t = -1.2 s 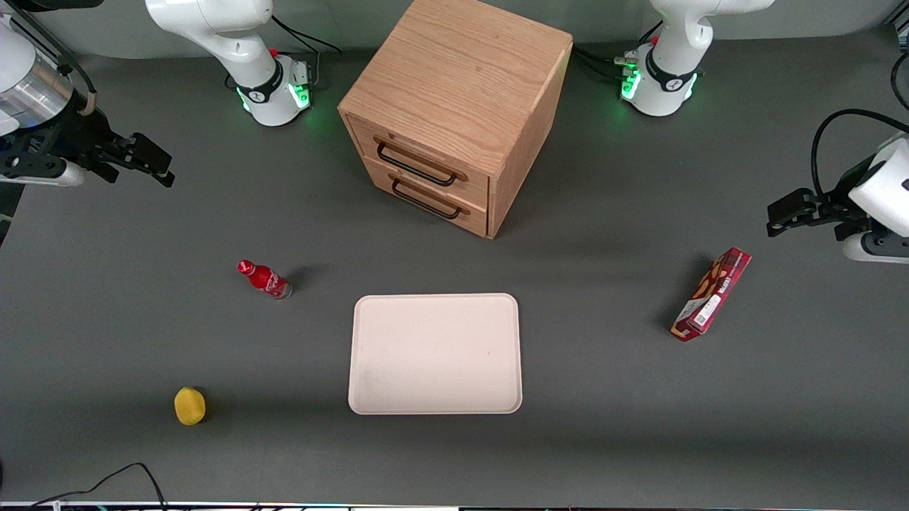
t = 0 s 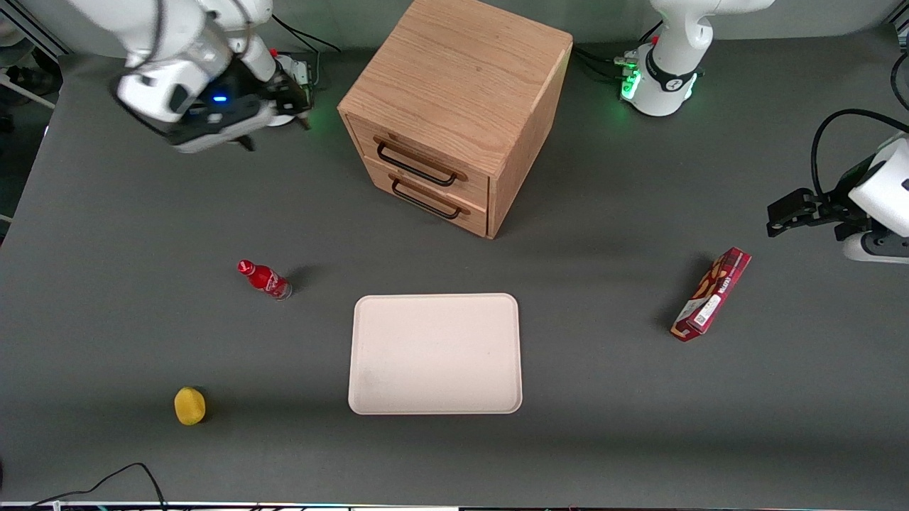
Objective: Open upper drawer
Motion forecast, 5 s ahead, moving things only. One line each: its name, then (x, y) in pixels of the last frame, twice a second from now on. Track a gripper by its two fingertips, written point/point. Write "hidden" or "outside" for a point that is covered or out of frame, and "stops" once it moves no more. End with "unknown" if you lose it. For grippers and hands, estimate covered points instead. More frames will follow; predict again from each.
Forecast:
upper wooden drawer with black handle: (449, 114) (449, 114) (449, 114) (449, 114) (448, 114) (438, 132) (428, 150) (418, 166) (406, 186) (396, 202) (391, 209)
gripper: (255, 146)/(306, 127) (330, 176)/(362, 135) (371, 204)/(392, 163) (392, 205)/(412, 165) (397, 204)/(417, 165) (396, 213)/(416, 176) (377, 249)/(399, 212) (364, 265)/(387, 229) (353, 285)/(377, 249) (329, 306)/(355, 271) (313, 299)/(339, 261)

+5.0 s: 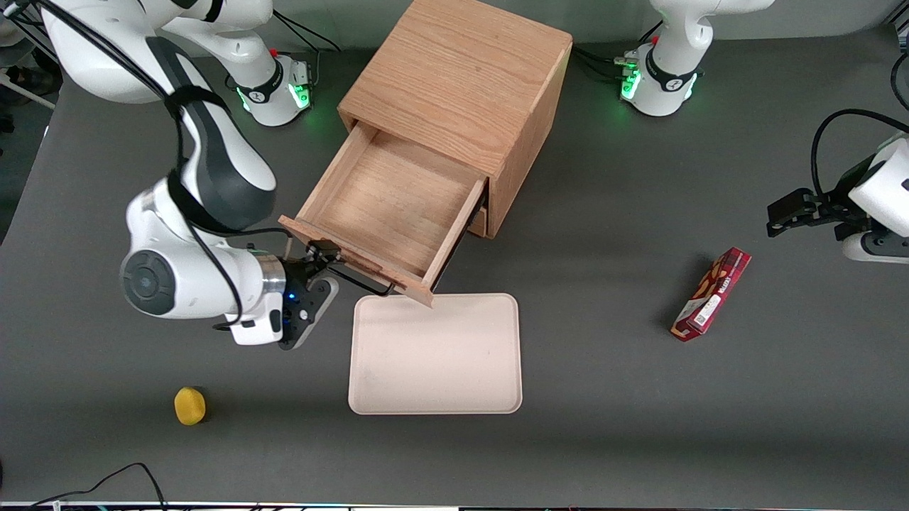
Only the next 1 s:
gripper: (316, 300)/(342, 263) (272, 249)/(314, 214) (176, 158)/(238, 151)

